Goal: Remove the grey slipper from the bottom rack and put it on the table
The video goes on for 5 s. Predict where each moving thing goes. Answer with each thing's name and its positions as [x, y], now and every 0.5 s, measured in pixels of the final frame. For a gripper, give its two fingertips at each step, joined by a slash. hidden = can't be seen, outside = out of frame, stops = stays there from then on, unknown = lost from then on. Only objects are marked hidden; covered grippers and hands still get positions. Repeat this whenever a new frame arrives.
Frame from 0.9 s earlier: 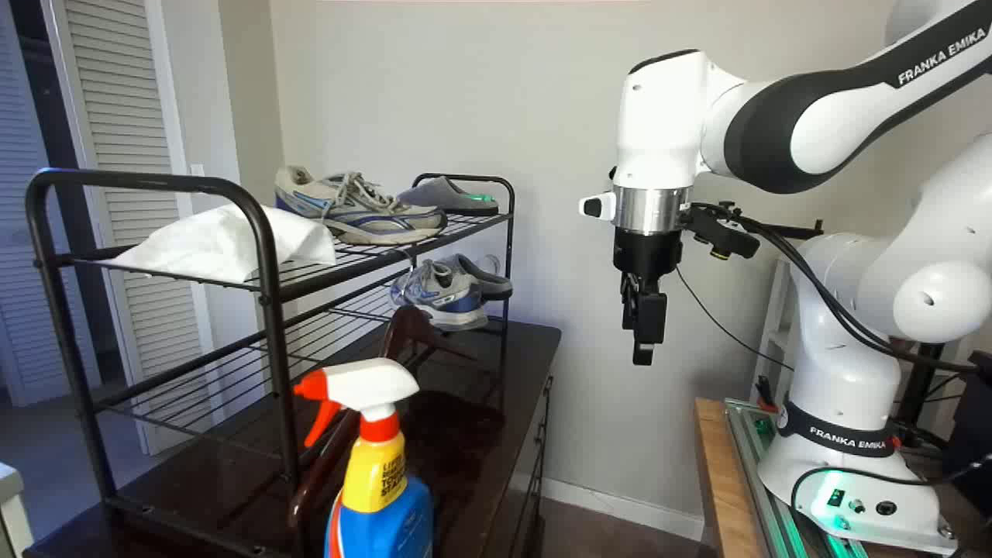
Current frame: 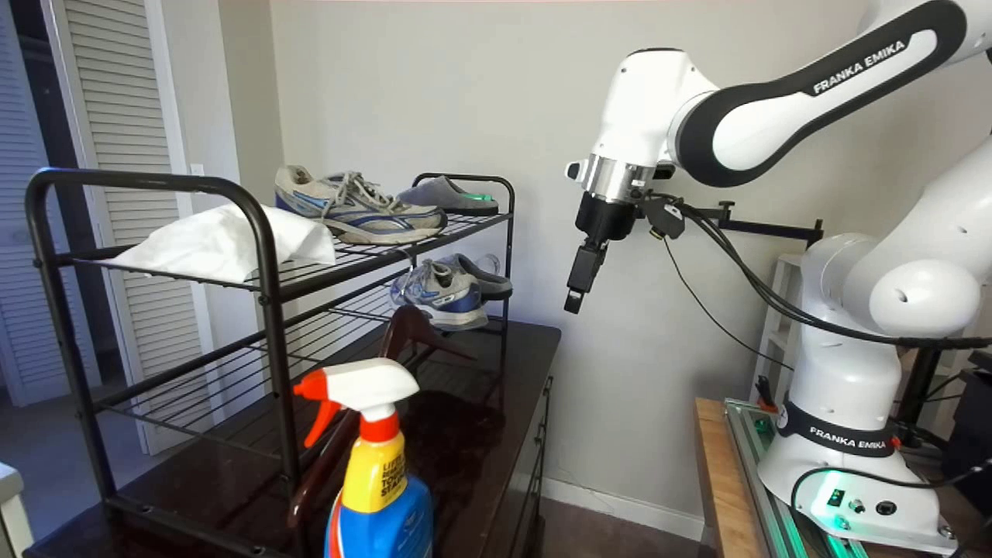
grey slipper: [470, 277] [470, 277] [470, 277] [470, 277] [470, 277] [470, 277] [470, 277] [470, 277] [470, 277] [494, 275] [542, 281]
gripper: [583, 292]/[572, 311] [569, 263]/[554, 279] [544, 253]/[527, 265] [533, 249]/[515, 260] [510, 261]/[493, 272] [490, 268]/[474, 279] [482, 273]/[467, 283] [473, 284]/[465, 290] [471, 287]/[470, 288] [503, 281]/[502, 282] [559, 271]/[559, 272]

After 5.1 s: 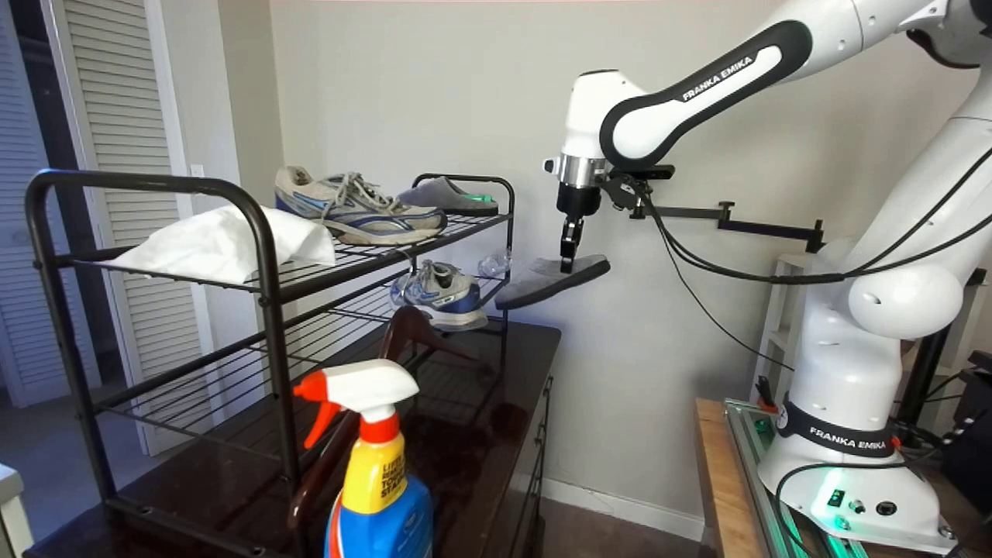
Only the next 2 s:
grey slipper: [549, 282] [560, 292] [532, 315] [501, 324] [501, 344]
gripper: [566, 270]/[565, 271] [582, 275]/[582, 276] [548, 302]/[547, 303] [512, 316]/[511, 317] [509, 318]/[503, 322]

